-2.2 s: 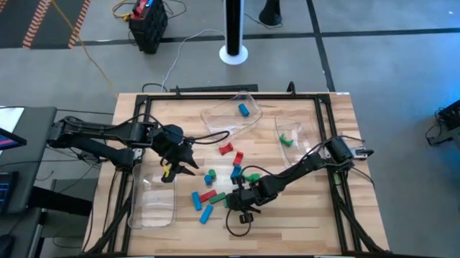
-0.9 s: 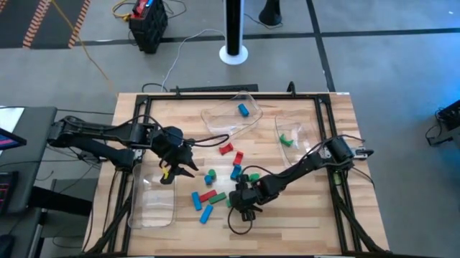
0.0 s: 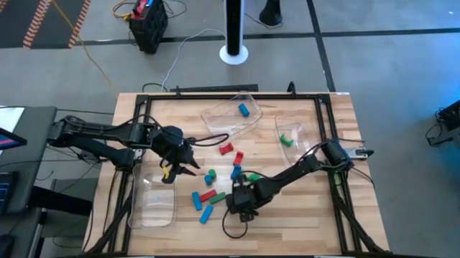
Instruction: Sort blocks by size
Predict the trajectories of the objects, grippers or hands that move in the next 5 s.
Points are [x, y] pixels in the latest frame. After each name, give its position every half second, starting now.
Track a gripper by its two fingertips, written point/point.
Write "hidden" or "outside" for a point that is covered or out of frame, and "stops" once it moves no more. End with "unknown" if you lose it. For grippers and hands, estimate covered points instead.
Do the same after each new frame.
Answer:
green rectangular block: hidden [224, 184] [223, 170] [222, 159] [218, 158] [218, 158] [216, 159] [203, 163] [176, 167] [160, 176] [160, 183]
robot's left gripper: [199, 169]/[196, 175] [202, 172]/[199, 178] [209, 165]/[206, 171] [214, 157]/[212, 164] [220, 159]/[219, 165] [220, 159]/[218, 164] [219, 160]/[218, 164] [207, 161]/[206, 164] [173, 167]/[173, 170] [154, 177]/[154, 180] [155, 180]/[155, 184]
robot's right gripper: [235, 201]/[234, 193] [227, 185]/[226, 178] [222, 169]/[222, 162] [225, 159]/[226, 154] [222, 157]/[222, 152] [221, 158]/[221, 153] [221, 159]/[222, 154] [224, 159]/[225, 152] [230, 159]/[231, 151] [235, 160]/[236, 151] [243, 164]/[244, 155]

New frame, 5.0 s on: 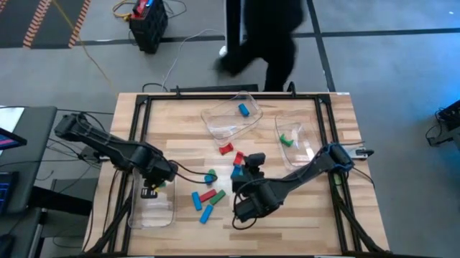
robot's left gripper: [155, 180]/[155, 184] [160, 175]/[159, 182] [179, 166]/[177, 174] [184, 166]/[181, 174] [190, 168]/[188, 176] [190, 170]/[188, 179] [196, 173]/[193, 182] stops
robot's right gripper: [243, 164]/[244, 155] [247, 171]/[248, 161] [249, 175]/[250, 164] [249, 177]/[249, 168] [241, 159]/[242, 150] [236, 162]/[236, 153] [238, 184]/[238, 175] [244, 177]/[245, 168] [243, 179]/[243, 169] [241, 179]/[242, 170] [238, 180]/[238, 171]

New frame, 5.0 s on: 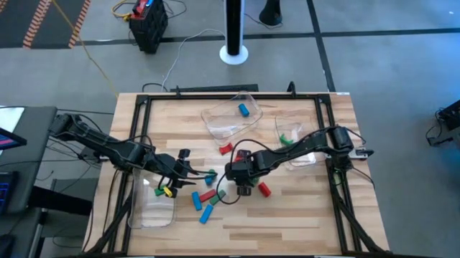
green cylinder: [212, 174] [212, 174] [212, 174] [212, 174] [212, 174] [212, 174] hidden hidden hidden hidden [219, 168]
robot's left gripper: [199, 175]/[196, 183] [199, 175]/[196, 183] [199, 175]/[196, 183] [199, 175]/[196, 183] [205, 173]/[203, 181] [202, 167]/[200, 175] [200, 170]/[198, 177] [199, 170]/[198, 178] [199, 170]/[198, 178] [200, 170]/[198, 178] [206, 168]/[204, 177]
robot's right gripper: [238, 180]/[238, 171] [244, 181]/[245, 172] [245, 181]/[245, 172] [245, 178]/[245, 172] [242, 183]/[242, 171] [228, 185]/[227, 172] [216, 180]/[214, 168] [214, 181]/[212, 170] [211, 178]/[209, 169] [211, 178]/[210, 170] [216, 175]/[215, 166]

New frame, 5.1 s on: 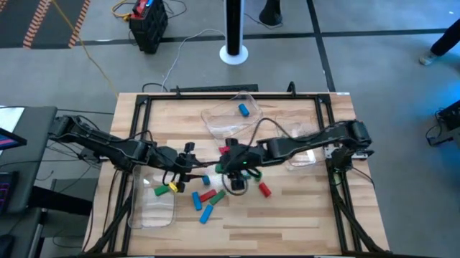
green cylinder: [219, 168] [224, 168] [221, 164] [218, 164] [221, 165] [221, 166] [222, 145] [222, 124] [223, 112] [222, 114] [220, 115]
robot's left gripper: [207, 168]/[205, 176] [214, 162]/[212, 171] [218, 161]/[215, 173] [224, 161]/[221, 173] [224, 161]/[222, 170] [224, 163]/[222, 170] [224, 151]/[223, 158] [220, 112]/[222, 118] [223, 110]/[225, 115] [220, 113]/[221, 118] [218, 113]/[220, 119]
robot's right gripper: [218, 173]/[217, 164] [223, 171]/[222, 162] [220, 169]/[219, 159] [218, 168]/[217, 159] [220, 170]/[219, 160] [221, 168]/[220, 158] [236, 157]/[238, 145] [243, 169]/[245, 158] [245, 180]/[247, 169] stops

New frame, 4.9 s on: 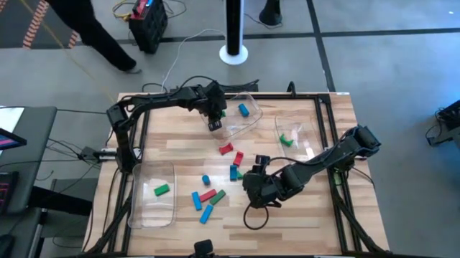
robot's left gripper: [218, 113]/[220, 119] [219, 114]/[221, 122] [218, 126]/[218, 135] [215, 126]/[214, 134] [206, 113]/[206, 122] [205, 104]/[205, 113] [205, 98]/[207, 108] [201, 128]/[200, 139] [197, 158]/[194, 170] [207, 165]/[204, 176] [214, 150]/[212, 160]

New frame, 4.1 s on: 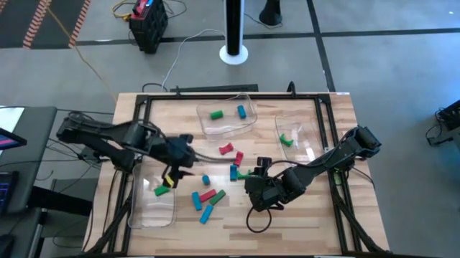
robot's left gripper: [198, 162]/[194, 174] [210, 162]/[207, 173] [215, 150]/[212, 160] [222, 146]/[219, 155] [222, 148]/[219, 155] [223, 148]/[220, 155] [225, 146]/[223, 153] [224, 148]/[222, 155] [225, 147]/[225, 154] [228, 148]/[228, 150] [226, 149]/[226, 150]

